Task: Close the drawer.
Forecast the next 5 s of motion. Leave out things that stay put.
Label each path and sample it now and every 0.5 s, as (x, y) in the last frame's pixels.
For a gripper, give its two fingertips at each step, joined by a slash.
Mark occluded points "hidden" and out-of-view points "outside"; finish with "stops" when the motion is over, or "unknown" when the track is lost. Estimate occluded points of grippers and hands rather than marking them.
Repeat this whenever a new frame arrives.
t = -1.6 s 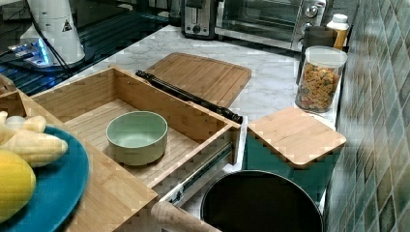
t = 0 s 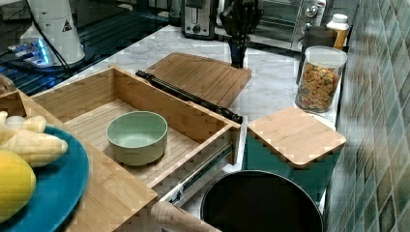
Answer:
wooden drawer with black handle: (136, 128) (136, 128) (136, 128) (126, 133) (117, 138) (102, 146) (70, 166) (45, 182) stops
light green bowl: (137, 138) (137, 138) (137, 138) (127, 143) (117, 149) (108, 153) hidden hidden hidden hidden hidden
black robot gripper: (235, 67)/(240, 68) (225, 82)/(229, 83) (218, 89)/(223, 90) (204, 98)/(209, 100) (190, 107)/(195, 109) (173, 118)/(178, 120) (146, 137)/(151, 139) (124, 152)/(129, 153) stops

